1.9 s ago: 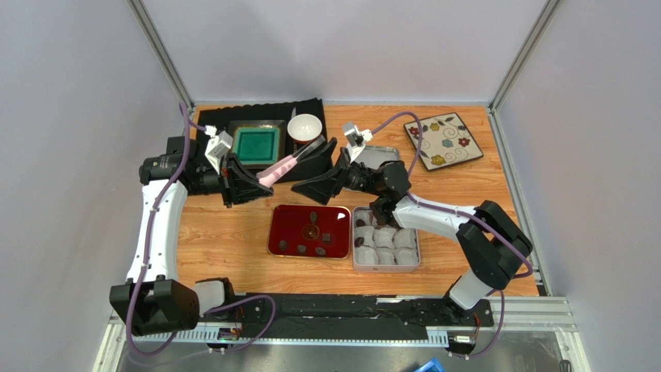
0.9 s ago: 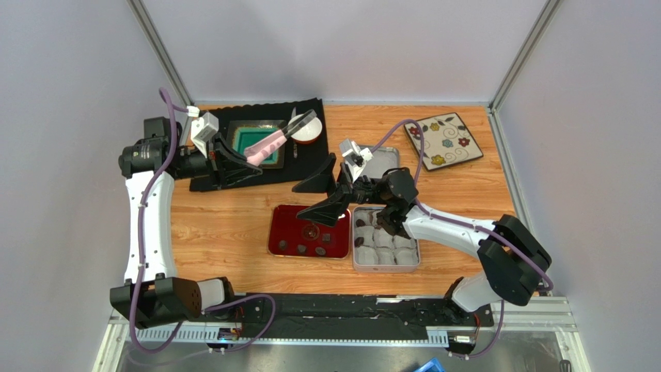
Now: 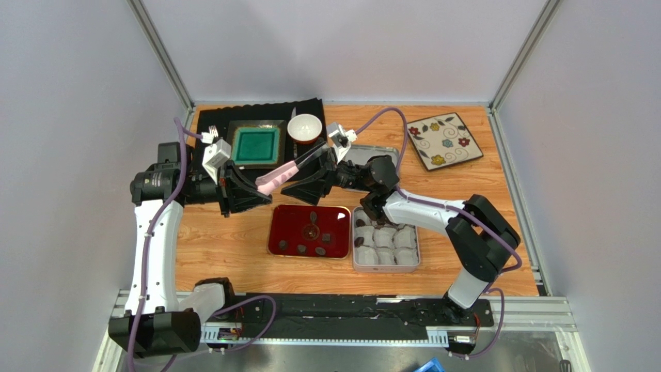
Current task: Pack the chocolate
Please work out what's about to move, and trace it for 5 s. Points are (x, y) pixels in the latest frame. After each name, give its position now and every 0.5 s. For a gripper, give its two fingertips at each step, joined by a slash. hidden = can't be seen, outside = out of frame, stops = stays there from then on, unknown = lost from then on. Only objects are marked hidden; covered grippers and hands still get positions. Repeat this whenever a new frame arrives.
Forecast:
robot's right gripper: (282, 187)/(281, 169) (282, 182)/(281, 170) (282, 181)/(281, 168) (283, 180)/(281, 169) (285, 178)/(282, 169) (286, 173)/(285, 170) (286, 172)/(285, 170) (285, 174)/(281, 164) stops

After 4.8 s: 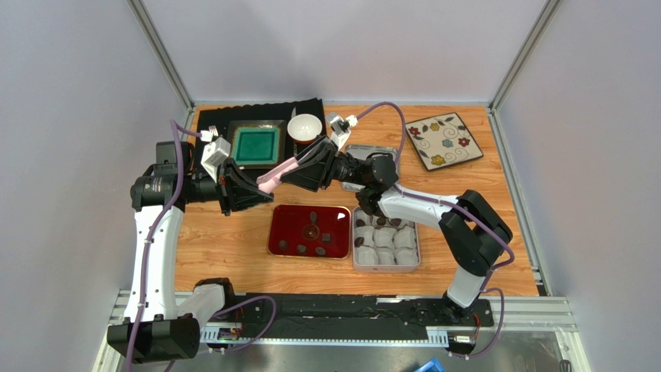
pink-tipped metal tongs: (293, 164) (296, 166) (322, 154) (324, 188) (316, 207) stops
robot's left gripper: (274, 197)/(274, 197) (274, 197)/(274, 197) (274, 184)/(275, 203) (274, 194)/(279, 207) (265, 209)/(274, 213) (264, 211)/(274, 216) stops
robot's right gripper: (280, 175)/(277, 169) (281, 172)/(280, 169) (303, 161)/(305, 156) (305, 194)/(308, 190) (313, 208)/(317, 204) (307, 209)/(312, 205) (308, 209)/(315, 205) (309, 212)/(318, 207) stops

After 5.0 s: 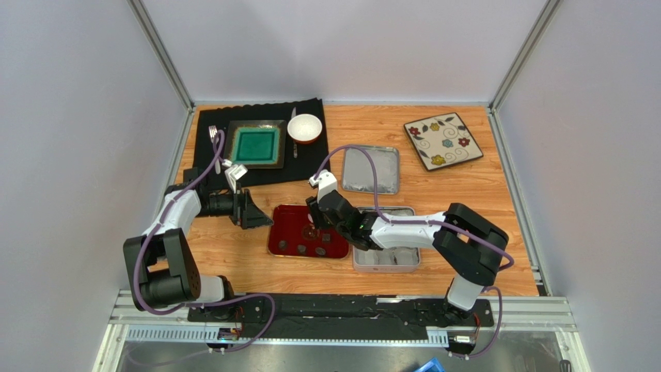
pink-tipped metal tongs: (314, 211) (314, 211) (331, 198) (366, 214) (388, 226) (388, 228) (386, 228) (386, 227) (387, 227) (385, 227) (368, 225)
robot's right gripper: (311, 212)/(322, 206) (310, 212)/(317, 208) (325, 195)/(332, 192) (371, 214)/(379, 212) (386, 230)/(393, 228) (384, 232)/(392, 230) (381, 229)/(390, 227) (380, 228)/(391, 226) (382, 227)/(393, 225) (383, 229)/(395, 227) (362, 224)/(374, 220)

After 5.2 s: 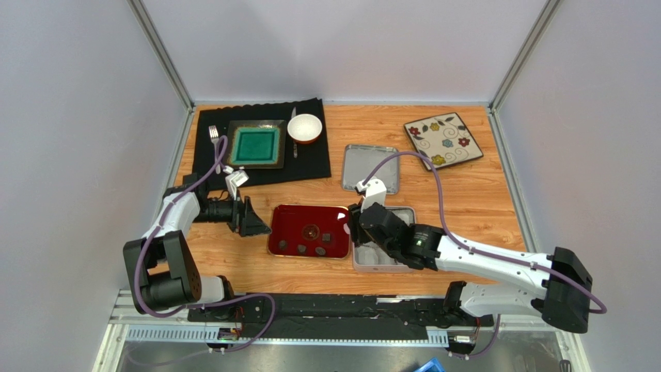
pink-tipped metal tongs: (352, 223) (328, 222) (319, 219) (319, 222) (332, 215) (334, 215) (335, 214) (336, 208) (323, 197) (303, 192) (287, 187)
robot's left gripper: (262, 223)/(271, 230) (262, 223)/(271, 230) (261, 223)/(270, 231) (261, 224)/(270, 232) (260, 224)/(269, 232) (260, 224)/(268, 232) (259, 222)/(267, 231) (263, 202)/(269, 218) (271, 195)/(273, 212) (274, 207)/(275, 218) (274, 208)/(275, 217)
robot's right gripper: (348, 223)/(360, 219) (326, 225)/(337, 220) (320, 228)/(331, 223) (320, 224)/(331, 220) (317, 193)/(334, 186) (332, 198)/(340, 195) (337, 197)/(338, 196) (332, 180)/(332, 180) (327, 176)/(327, 176) (308, 169)/(308, 169) (290, 162)/(290, 162)

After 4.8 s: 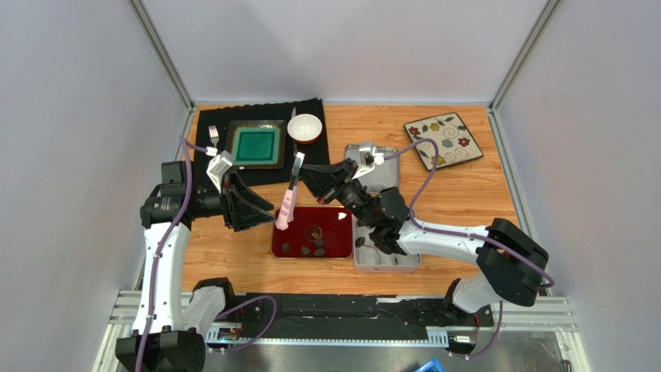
pink-tipped metal tongs: (290, 191) (281, 179) (284, 168) (314, 204) (309, 228) (310, 233) (315, 224) stops
robot's left gripper: (274, 206)/(275, 217) (275, 211)/(275, 214) (275, 200)/(275, 200) (311, 229)/(311, 229) (280, 245)/(280, 245) (283, 249)/(283, 249) (292, 244)/(292, 244) stops
robot's right gripper: (295, 165)/(295, 165) (284, 158)/(284, 158) (299, 184)/(307, 174) (333, 214)/(345, 186) (345, 234)/(352, 202) (323, 246)/(326, 215) (317, 239)/(325, 208) (303, 236)/(307, 217) (300, 244)/(303, 225) (301, 243)/(306, 217) (295, 238)/(299, 221)

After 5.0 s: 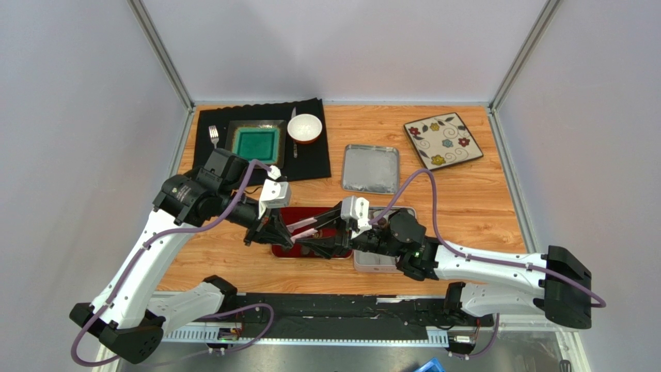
pink-tipped metal tongs: (315, 223) (316, 222) (316, 220) (317, 223) (319, 222) (316, 222) (303, 217) (296, 159) (310, 151) stops
robot's left gripper: (295, 244)/(295, 244) (295, 243)/(295, 243) (295, 244)/(295, 244) (296, 243)/(296, 243) (298, 239)/(298, 239) (292, 230)/(292, 231) (295, 225)/(295, 225) (285, 146)/(285, 146) (285, 142)/(285, 142) (285, 152)/(285, 152) (284, 154)/(284, 154)
robot's right gripper: (295, 238)/(299, 222) (295, 236)/(299, 221) (294, 236)/(301, 212) (294, 235)/(296, 223) (299, 233)/(301, 223) (336, 204)/(336, 204) (337, 226)/(341, 218) (304, 255)/(311, 234) (283, 214)/(294, 197) (277, 191)/(284, 174) (295, 173)/(302, 157)

